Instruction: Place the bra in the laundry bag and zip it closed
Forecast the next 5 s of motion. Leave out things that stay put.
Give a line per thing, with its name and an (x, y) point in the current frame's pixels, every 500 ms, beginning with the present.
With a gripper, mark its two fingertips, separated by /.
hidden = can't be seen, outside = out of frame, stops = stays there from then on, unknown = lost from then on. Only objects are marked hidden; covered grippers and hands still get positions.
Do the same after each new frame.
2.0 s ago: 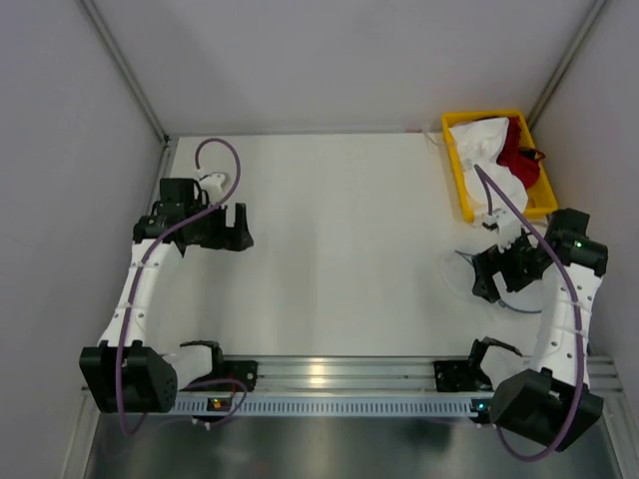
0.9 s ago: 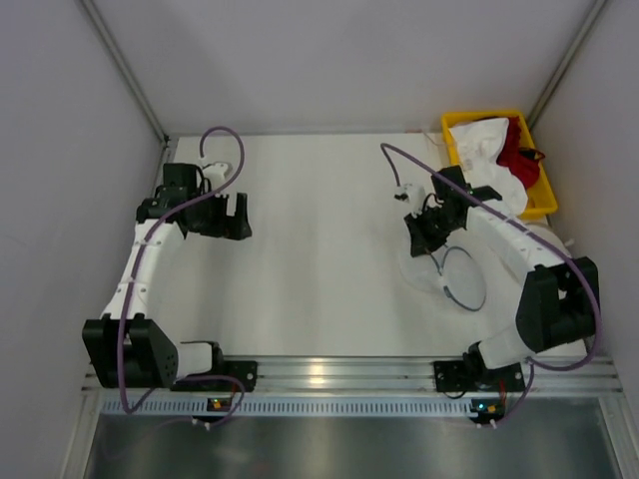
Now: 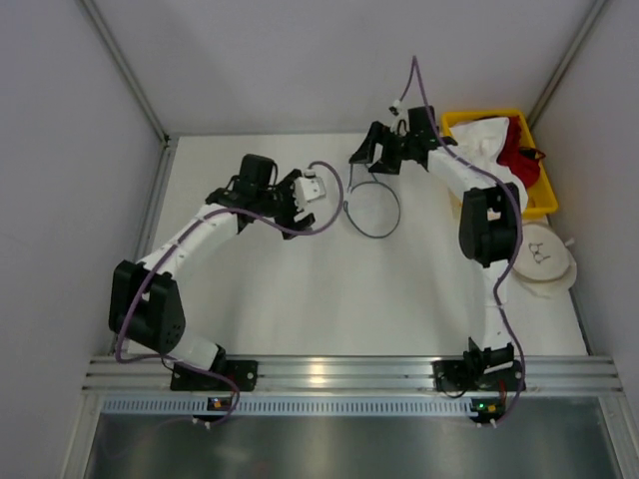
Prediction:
white mesh laundry bag: (365, 198) (364, 197) (364, 197) (355, 197) (323, 206) (313, 208) (310, 210) (306, 208) (308, 198) (315, 198) (313, 200)
robot's left gripper: (303, 202)/(311, 229) (375, 212)/(366, 236) (378, 229)/(375, 234) (370, 197)/(370, 197) (310, 170)/(310, 170) (290, 176)/(290, 176) (284, 177)/(284, 177) (275, 175)/(275, 175) (251, 176)/(261, 171) (254, 186)/(279, 176) (252, 156)/(281, 158)
robot's right gripper: (351, 162)/(369, 170) (400, 150)/(417, 157) (416, 160)/(434, 168) (415, 162)/(432, 168) (375, 177)/(392, 181) (337, 207)/(349, 209) (333, 217)/(338, 218) (328, 220)/(329, 221) (357, 214)/(357, 214) (361, 207)/(362, 208) (384, 175)/(407, 181)

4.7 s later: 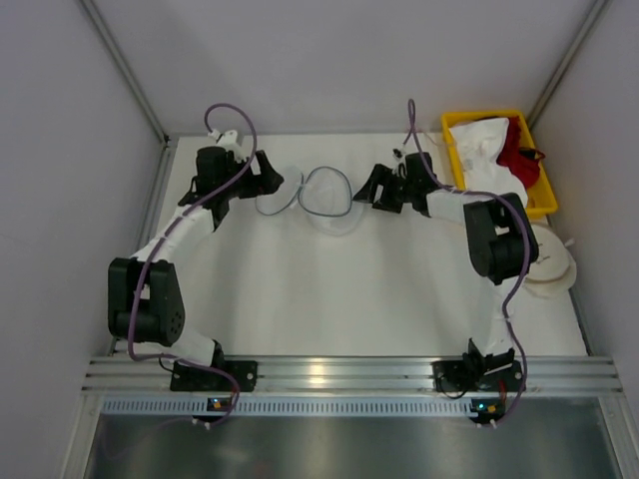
white bra: (488, 170) (488, 170) (488, 170) (489, 170) (491, 170) (492, 164) (485, 168) (445, 211) (376, 257) stops
robot's left gripper: (254, 182)/(281, 178) (253, 149)/(281, 157) (261, 164)/(286, 173) (263, 164)/(288, 174) (263, 165)/(288, 174) (263, 166)/(288, 175) (263, 165)/(288, 175) (260, 162)/(285, 174) (254, 190)/(280, 201) (285, 233)/(304, 250) (299, 254)/(316, 272)
robot's right gripper: (355, 198)/(373, 205) (469, 149)/(493, 152) (495, 206)/(513, 193) (489, 218)/(495, 209) (493, 208)/(496, 203) (497, 196)/(497, 196) (496, 163)/(496, 163) (407, 230)/(407, 230) (333, 237)/(337, 231) (422, 215)/(429, 212) (413, 244)/(422, 238)

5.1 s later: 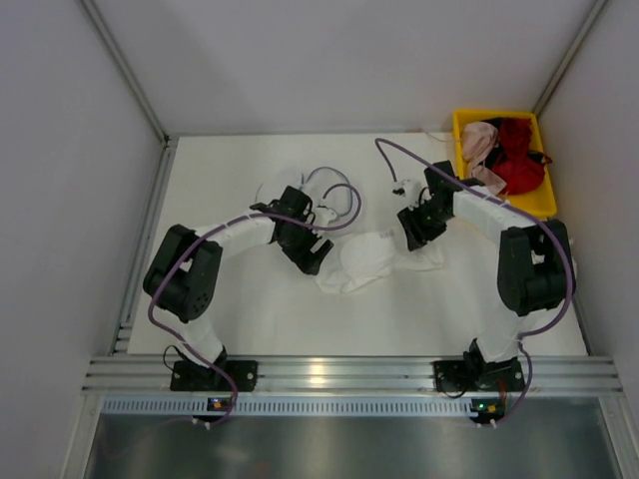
white bra: (375, 259) (374, 259) (363, 264) (347, 269) (341, 270) (341, 270) (345, 269) (359, 265) stops
robot's left gripper: (300, 255)/(317, 273) (301, 250)/(316, 265) (293, 263)/(301, 271) (271, 263)/(289, 270) (254, 270)/(270, 270) (273, 280)/(279, 278) (287, 263)/(287, 263) (339, 255)/(339, 255) (321, 237)/(333, 239) (303, 254)/(311, 254) (313, 257)/(319, 255)
robot's right gripper: (410, 249)/(419, 242) (415, 246)/(415, 246) (396, 247)/(396, 247) (371, 273)/(371, 273) (363, 259)/(375, 251) (410, 247)/(427, 243) (408, 258)/(424, 255) (404, 262)/(418, 261) (409, 261)/(422, 261) (415, 265)/(428, 266) (409, 272)/(422, 276)

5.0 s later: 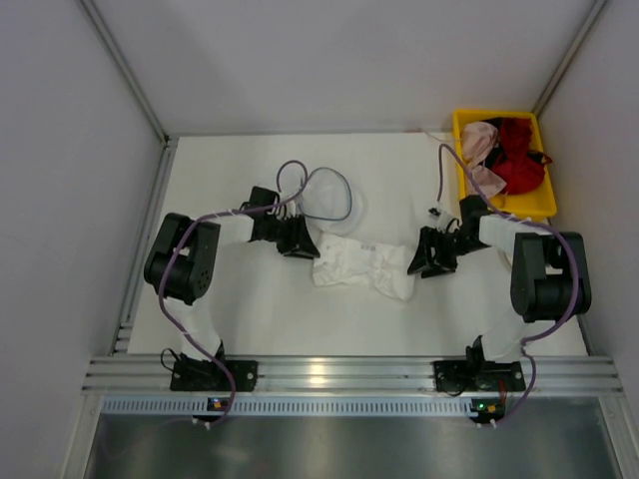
white bra: (363, 265) (362, 263) (374, 259) (371, 259) (366, 255) (373, 256) (374, 256) (371, 256) (371, 251) (373, 251) (379, 258)
robot's left gripper: (314, 256)/(319, 255) (315, 247)/(315, 247) (335, 240)/(335, 240) (326, 239)/(326, 239) (325, 231)/(325, 231) (340, 236)/(340, 236) (336, 235)/(336, 235) (331, 232)/(331, 232) (334, 231)/(334, 231) (371, 236)/(371, 236) (399, 254)/(399, 254)
robot's right gripper: (409, 272)/(421, 275) (405, 267)/(412, 270) (397, 267)/(402, 270) (392, 246)/(394, 247) (365, 252)/(366, 252) (355, 242)/(356, 242) (405, 220)/(411, 220) (420, 266)/(432, 271) (410, 270)/(411, 271) (396, 256)/(396, 256) (400, 258)/(409, 262)

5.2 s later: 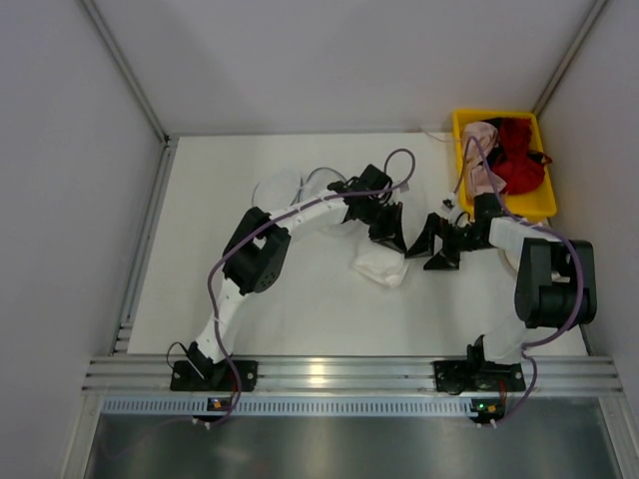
white bra: (381, 261) (381, 261) (382, 254) (384, 240) (379, 231) (364, 232) (342, 217) (304, 186) (270, 159) (270, 164) (271, 180)
robot's left gripper: (405, 251)/(405, 251) (405, 250)/(405, 250) (403, 249)/(403, 249) (385, 225)/(406, 221) (351, 190)/(364, 206) (355, 225)/(358, 243) (356, 231)/(356, 232) (305, 175)/(306, 175) (275, 158)/(276, 158) (274, 164)/(275, 163) (277, 184)/(278, 183)
robot's right gripper: (405, 256)/(423, 267) (387, 262)/(400, 277) (387, 262)/(389, 266) (391, 256)/(391, 256) (384, 236)/(384, 236) (371, 238)/(371, 238) (362, 235)/(363, 229) (374, 170)/(386, 168) (345, 190)/(355, 190) (342, 190)/(350, 189) (339, 203)/(339, 203)

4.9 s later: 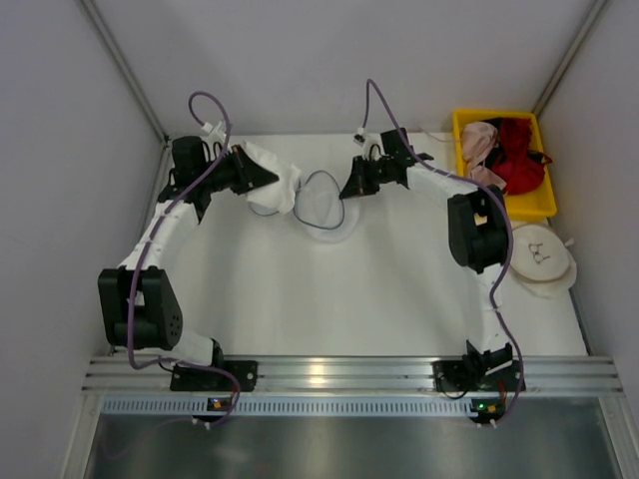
white mesh laundry bag: (309, 204) (301, 217) (301, 218) (298, 219) (294, 220) (301, 229) (299, 229) (299, 229) (299, 229) (299, 223) (318, 222)
white bra: (271, 177) (273, 203) (276, 206) (298, 209) (302, 216) (313, 234) (313, 233) (313, 233) (314, 234) (313, 228) (331, 224)
robot's left gripper: (276, 178)/(277, 177) (278, 204)/(279, 204) (281, 207)/(282, 206) (305, 209)/(306, 209) (301, 211)/(303, 212) (314, 241)/(315, 242) (313, 231)/(331, 243) (315, 223)/(324, 227) (328, 242)/(328, 242) (323, 242)/(330, 242) (288, 199)/(309, 200)
robot's right gripper: (339, 198)/(339, 198) (329, 221)/(334, 221) (325, 224)/(329, 224) (326, 225)/(326, 225) (324, 223)/(324, 223) (331, 219)/(331, 219) (337, 227)/(337, 227) (337, 228)/(337, 228) (335, 222)/(335, 222) (335, 221)/(335, 221) (352, 218)/(352, 218)

